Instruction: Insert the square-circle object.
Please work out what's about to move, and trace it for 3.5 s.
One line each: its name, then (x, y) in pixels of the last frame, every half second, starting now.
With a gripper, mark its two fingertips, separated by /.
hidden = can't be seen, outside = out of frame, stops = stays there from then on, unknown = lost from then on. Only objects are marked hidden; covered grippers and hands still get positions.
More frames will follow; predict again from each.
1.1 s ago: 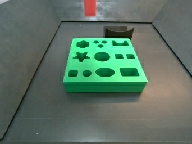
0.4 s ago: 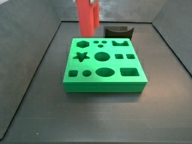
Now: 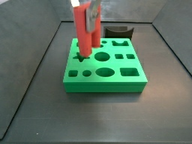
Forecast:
red square-circle peg: (87, 29) (88, 43) (87, 49) (78, 54) (75, 57) (78, 58) (76, 62) (74, 67)
green shape board: (105, 65) (105, 65) (105, 65) (105, 65) (105, 65) (105, 65) (103, 66) (101, 68)
gripper: (91, 29)/(78, 25) (87, 48)/(80, 41) (82, 53)/(80, 44) (68, 61)/(70, 52) (64, 61)/(68, 52) (71, 61)/(74, 52) (67, 66)/(69, 57) (65, 77)/(67, 68)

